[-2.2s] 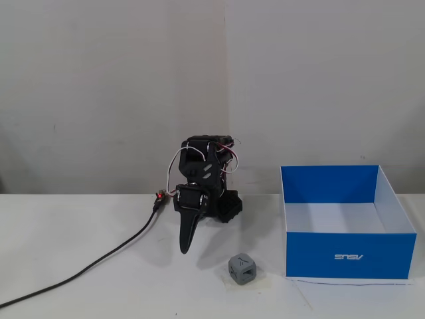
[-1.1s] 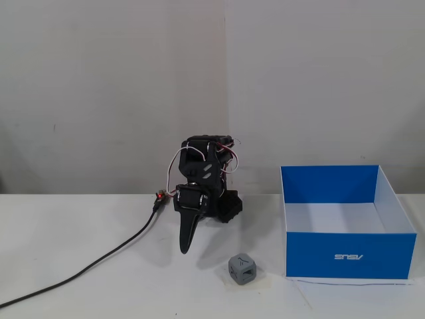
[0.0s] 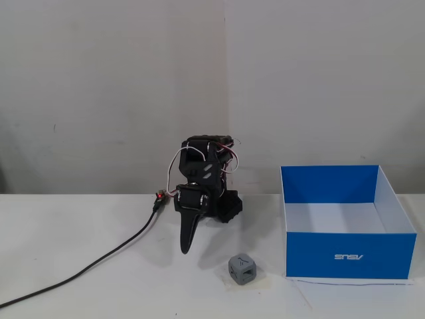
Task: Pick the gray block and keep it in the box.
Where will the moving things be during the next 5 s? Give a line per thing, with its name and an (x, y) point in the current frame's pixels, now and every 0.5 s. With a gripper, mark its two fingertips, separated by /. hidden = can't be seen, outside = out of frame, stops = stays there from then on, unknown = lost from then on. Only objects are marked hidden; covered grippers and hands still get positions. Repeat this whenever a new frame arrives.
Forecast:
gray block: (242, 269) (242, 269) (242, 269) (242, 269) (242, 269) (242, 269) (242, 269) (242, 269) (241, 269) (245, 256) (251, 241)
gripper: (189, 256)/(189, 256) (195, 254)/(195, 254) (200, 240)/(200, 240) (214, 239)/(214, 239) (229, 243)/(230, 244) (231, 247)/(245, 260) (232, 251)/(251, 269) (232, 257)/(252, 277) (235, 264)/(247, 277) (236, 264)/(245, 272) (239, 252)/(248, 260)

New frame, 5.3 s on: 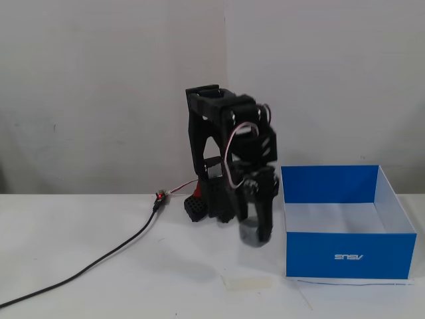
gray block: (254, 232) (294, 207) (326, 187) (335, 195) (320, 233) (321, 236) stops
gripper: (248, 234)/(259, 241) (287, 213)/(301, 215) (321, 186)/(336, 186) (332, 189)/(349, 190) (329, 191)/(340, 192) (286, 207)/(286, 207) (215, 229)/(215, 229) (194, 255)/(194, 255) (194, 253)/(194, 253) stops

